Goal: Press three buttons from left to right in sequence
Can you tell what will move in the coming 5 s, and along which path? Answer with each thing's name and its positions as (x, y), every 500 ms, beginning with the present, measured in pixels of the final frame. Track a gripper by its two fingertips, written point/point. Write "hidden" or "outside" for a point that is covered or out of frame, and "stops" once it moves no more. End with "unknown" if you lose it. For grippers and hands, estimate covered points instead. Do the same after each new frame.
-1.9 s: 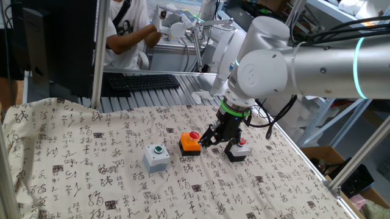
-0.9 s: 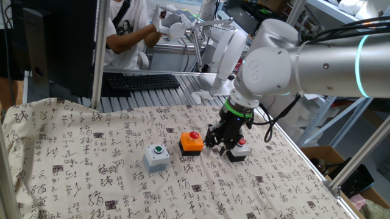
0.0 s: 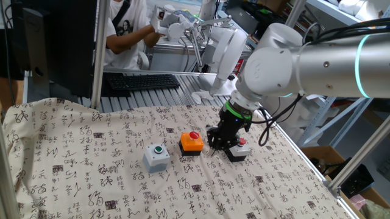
gripper: (210, 156)/(210, 156) (210, 155)/(210, 155) (211, 152)/(211, 152) (210, 149)/(210, 149) (210, 147)/(210, 147) (210, 144)/(210, 144) stops

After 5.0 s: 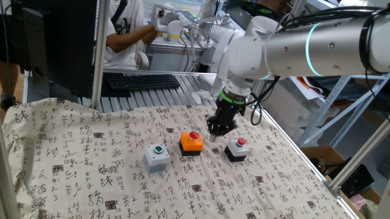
gripper: (211, 142)/(211, 142) (211, 142)/(211, 142) (211, 142)/(211, 142) (211, 142)/(211, 142) (211, 142)/(211, 142) (213, 142)/(213, 142) (216, 141)/(216, 141) (221, 140)/(221, 140) (226, 138)/(226, 138) (229, 138)/(229, 138) (230, 139)/(230, 139)

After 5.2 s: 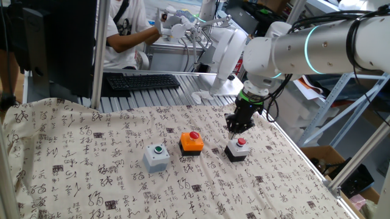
gripper: (229, 139)/(229, 139) (230, 139)/(230, 139) (229, 139)/(229, 139) (229, 139)/(229, 139) (229, 139)/(229, 139) (229, 139)/(229, 139) (229, 139)/(229, 139) (229, 138)/(229, 138) (234, 137)/(234, 137) (240, 136)/(240, 136) (243, 137)/(243, 137)

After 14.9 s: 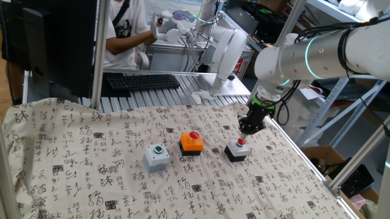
gripper: (241, 139)/(241, 139) (240, 140)/(240, 140) (241, 139)/(241, 139) (242, 140)/(242, 140) (244, 136)/(244, 136) (242, 134)/(242, 134) (239, 134)/(239, 134) (237, 134)/(237, 134) stops

